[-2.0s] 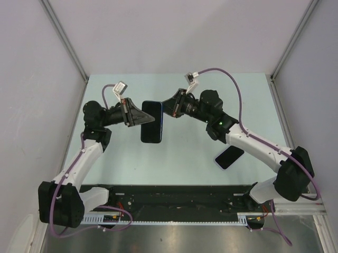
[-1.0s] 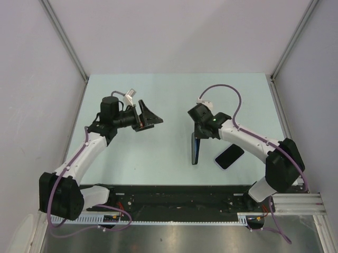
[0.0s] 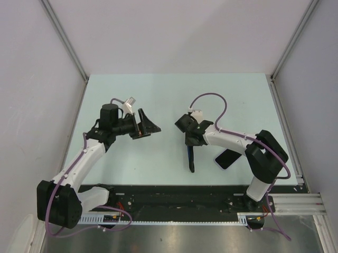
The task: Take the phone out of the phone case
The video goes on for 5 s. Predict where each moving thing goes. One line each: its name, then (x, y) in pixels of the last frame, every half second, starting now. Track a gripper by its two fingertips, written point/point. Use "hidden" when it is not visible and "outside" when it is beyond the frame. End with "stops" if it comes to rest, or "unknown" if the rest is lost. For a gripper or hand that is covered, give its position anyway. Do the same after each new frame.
blue phone: (190, 155) (190, 155) (189, 155) (189, 155) (189, 155) (186, 156) (183, 158) (166, 132) (161, 113) (164, 105) (165, 108)
black phone case: (191, 156) (191, 156) (192, 156) (192, 156) (193, 156) (193, 157) (201, 157) (217, 132) (222, 127) stops
robot's left gripper: (150, 133)/(160, 129) (154, 140)/(163, 135) (170, 153)/(180, 148) (174, 150)/(183, 141) (179, 147)/(188, 137) (179, 147)/(183, 144) (176, 147)/(176, 147) (155, 118)/(155, 118) (151, 100)/(151, 100) (159, 96)/(160, 96) (158, 101)/(164, 91)
robot's right gripper: (191, 143)/(193, 143) (191, 145)/(193, 145) (191, 147)/(193, 147) (191, 147)/(193, 147) (191, 146)/(193, 146) (192, 147)/(194, 147) (202, 146)/(203, 146) (223, 119)/(225, 120) (242, 104)/(252, 116) (240, 127)/(252, 138) (224, 149)/(238, 161)

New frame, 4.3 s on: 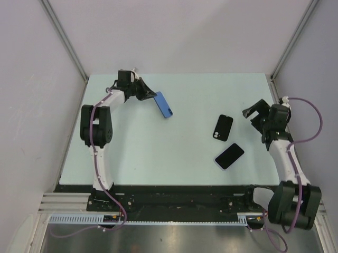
blue phone: (163, 104) (164, 107) (166, 110) stops
phone with black screen: (229, 156) (229, 156) (229, 156) (229, 155) (228, 155) (227, 154) (222, 154) (218, 152) (213, 150) (208, 150) (207, 151)
lilac phone case: (229, 157) (229, 156) (229, 156) (229, 156) (228, 155) (227, 154) (222, 154) (218, 152) (213, 150) (208, 150) (207, 151)
robot's left gripper: (156, 95)/(156, 95) (159, 97)/(165, 89) (147, 97)/(158, 90) (141, 112)/(153, 105) (137, 117)/(150, 113) (138, 122)/(150, 118) (137, 122)/(150, 119) (139, 123)/(151, 120) (145, 130)/(156, 127) (157, 138)/(168, 136) (158, 139)/(168, 136)
robot's right gripper: (244, 111)/(256, 122) (228, 145)/(242, 156) (224, 154)/(237, 167) (223, 152)/(236, 165) (224, 149)/(235, 163) (224, 146)/(237, 158) (219, 145)/(230, 154) (216, 145)/(230, 155) (212, 146)/(221, 152) (202, 145)/(217, 154) (202, 147)/(216, 153)

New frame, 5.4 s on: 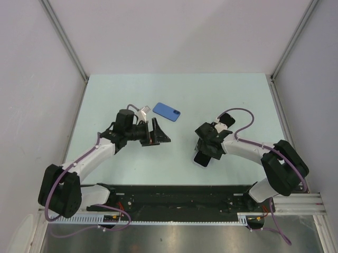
phone with black screen: (205, 153) (193, 149) (190, 149) (188, 148) (184, 139) (179, 135) (179, 132) (177, 131) (174, 128) (173, 125) (172, 124)
lilac phone case: (205, 153) (193, 149) (190, 149) (188, 148) (184, 139) (179, 135) (179, 132) (177, 131) (174, 128) (173, 125) (172, 124)
robot's left gripper: (160, 143)/(170, 140) (175, 159)/(183, 157) (181, 157)/(187, 154) (184, 155)/(185, 155) (179, 145)/(179, 145) (175, 143)/(175, 142) (174, 140)/(174, 140) (172, 142)/(172, 142) (170, 138)/(170, 137) (170, 136)/(170, 135) (169, 134)/(169, 134)
robot's right gripper: (199, 150)/(212, 155) (186, 145)/(197, 151) (183, 144)/(194, 151) (181, 143)/(195, 151) (199, 129)/(207, 136) (192, 124)/(195, 128) (193, 119)/(193, 121) (191, 120)/(191, 120) (187, 114)/(187, 115) (186, 110)/(186, 110) (185, 108)/(185, 108)

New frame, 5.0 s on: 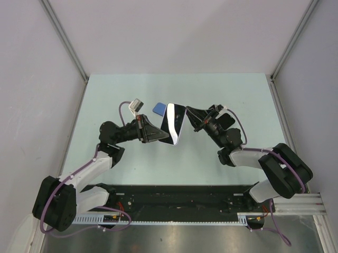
phone with black screen: (172, 124) (172, 123) (171, 122) (171, 123) (171, 124) (170, 120) (169, 117) (168, 121) (165, 126) (167, 127) (169, 127)
lilac phone case: (172, 124) (172, 123) (171, 122) (171, 123) (171, 124) (170, 120) (169, 117) (168, 121) (165, 126) (167, 127) (169, 127)
robot's left gripper: (169, 134)/(169, 134) (168, 135)/(168, 135) (168, 131)/(168, 131) (168, 132)/(168, 132) (167, 133)/(167, 132) (167, 130)/(167, 130) (166, 127)/(165, 128) (168, 123)/(166, 123) (169, 122)/(166, 123) (170, 122)/(169, 123) (172, 124)/(172, 124)
robot's right gripper: (185, 108)/(184, 108) (187, 109)/(187, 109) (185, 108)/(185, 108) (185, 112)/(185, 112) (183, 111)/(186, 114) (174, 117)/(175, 117) (171, 116)/(171, 116) (169, 123)/(170, 123) (169, 123)/(169, 123) (170, 122)/(170, 122) (173, 124)/(174, 124)

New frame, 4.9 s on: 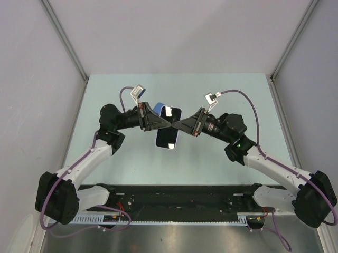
phone with black screen: (168, 128) (169, 127) (168, 127) (168, 131) (166, 132) (166, 131) (166, 132) (165, 132) (164, 132) (163, 131) (161, 126)
lilac phone case: (168, 128) (169, 127) (168, 127) (168, 131) (166, 132) (166, 131) (166, 132) (165, 132) (164, 132) (163, 131) (161, 126)
robot's right gripper: (172, 124)/(173, 124) (173, 121)/(174, 122) (177, 118)/(179, 118) (178, 114)/(182, 114) (170, 116)/(171, 116) (169, 114)/(170, 114) (180, 107)/(180, 108) (178, 111)/(178, 111) (174, 113)/(174, 113) (173, 112)/(173, 112) (171, 106)/(171, 106)

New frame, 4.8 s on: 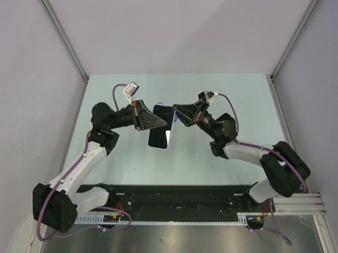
phone with black screen: (161, 126) (160, 125) (159, 125) (158, 122) (157, 119) (156, 121) (155, 124) (157, 139) (191, 161) (189, 161) (185, 162)
lilac phone case: (162, 126) (161, 125) (160, 125) (158, 122) (157, 119) (156, 122) (155, 124) (157, 139) (193, 162) (191, 162) (188, 163)
robot's left gripper: (167, 122)/(167, 122) (166, 120)/(166, 120) (165, 120)/(165, 120) (165, 117)/(164, 117) (163, 113)/(163, 113) (163, 116)/(163, 115) (162, 121)/(162, 121) (168, 121)/(168, 121) (169, 112)/(171, 111) (157, 113)/(165, 112) (153, 116)/(162, 115)
robot's right gripper: (171, 107)/(171, 107) (169, 105)/(169, 105) (170, 104)/(170, 104) (168, 102)/(168, 102) (165, 99)/(165, 100) (161, 108)/(163, 108) (160, 114)/(161, 114) (165, 127)/(165, 127) (199, 151)/(199, 152) (193, 148)/(194, 147) (185, 153)/(188, 153)

